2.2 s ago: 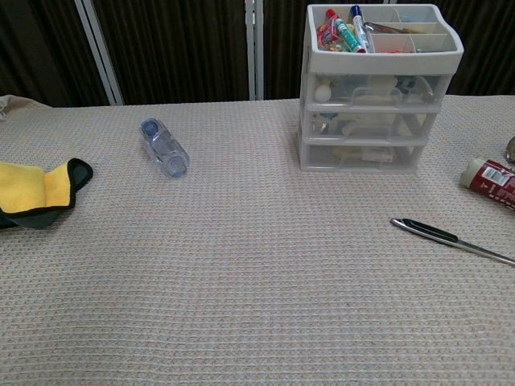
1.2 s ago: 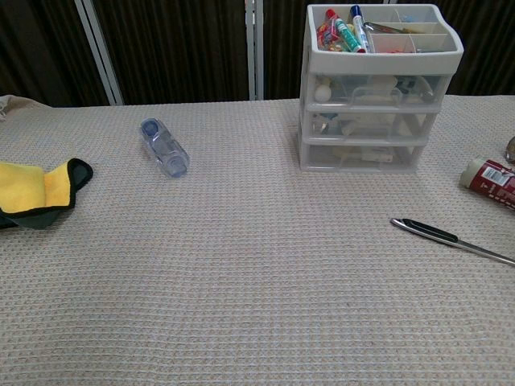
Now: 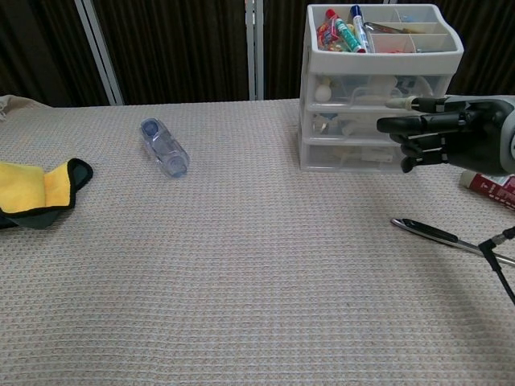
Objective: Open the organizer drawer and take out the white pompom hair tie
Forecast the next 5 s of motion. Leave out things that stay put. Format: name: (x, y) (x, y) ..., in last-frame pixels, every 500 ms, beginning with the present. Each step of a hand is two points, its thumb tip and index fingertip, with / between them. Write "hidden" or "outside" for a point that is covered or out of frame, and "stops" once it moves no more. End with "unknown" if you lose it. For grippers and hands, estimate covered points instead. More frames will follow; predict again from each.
white plastic drawer organizer: (373, 87) (373, 87) (373, 87) (373, 87) (370, 87) (368, 89) (365, 91) stops
clear plastic drawer: (374, 85) (374, 85) (374, 85) (374, 85) (371, 85) (368, 88) (364, 93) (358, 103) (359, 109) stops
white pompom hair tie: (385, 83) (385, 83) (385, 83) (384, 83) (381, 83) (378, 87) (374, 95) (370, 110) (370, 114) stops
small white ball: (323, 93) (323, 93) (323, 93) (322, 93) (317, 92) (311, 94) (303, 100) (292, 110) (293, 115) (294, 116) (299, 114)
green patterned trinket: (407, 84) (407, 84) (407, 84) (407, 83) (405, 84) (402, 87) (400, 94) (400, 105) (402, 109) stops
black robot hand: (378, 125)/(386, 104) (361, 124)/(373, 106) (354, 118)/(367, 103) (349, 113)/(361, 100) (342, 112)/(352, 100) (336, 114)/(343, 102) (331, 123)/(333, 109) (329, 145)/(323, 129) (352, 173)/(336, 138) (389, 177)/(367, 106) (410, 180)/(390, 108)

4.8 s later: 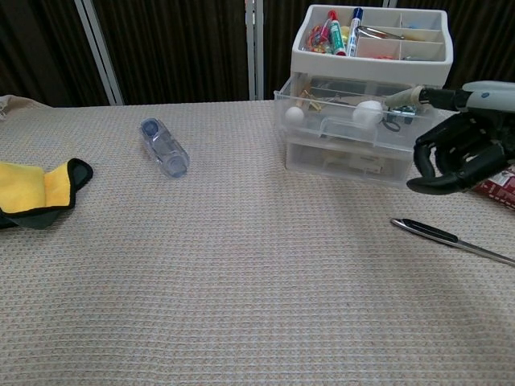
clear plastic drawer: (359, 109) (360, 107) (359, 108) (358, 114) (358, 120) stops
white pompom hair tie: (370, 114) (372, 115) (371, 117) (370, 125) (368, 131) stops
small white ball: (295, 116) (304, 113) (331, 113) (339, 120) (337, 132) (341, 125) (342, 133) stops
green patterned trinket: (402, 109) (401, 109) (399, 111) (400, 117) (397, 123) (401, 123) stops
black robot hand: (408, 184)/(385, 102) (412, 175)/(395, 115) (410, 173)/(396, 130) (412, 181)/(396, 143) (413, 190)/(389, 142) (411, 194)/(390, 117) (408, 128)/(384, 44) (402, 110)/(387, 64) (382, 120)/(366, 85) (370, 124)/(353, 100) (376, 127)/(355, 99)

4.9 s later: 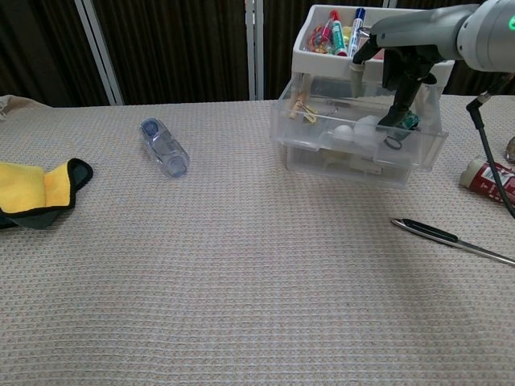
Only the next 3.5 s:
white pompom hair tie: (371, 131) (370, 133) (366, 130) (360, 119) (376, 89) (416, 124) (379, 266) (319, 298)
small white ball: (343, 134) (340, 136) (336, 135) (325, 132) stops
black robot hand: (377, 125)/(356, 96) (373, 135)/(354, 111) (366, 136)/(352, 119) (355, 122)/(349, 109) (372, 91)/(366, 74) (420, 129)/(407, 107) (427, 201)/(386, 153) (499, 168)/(452, 78)

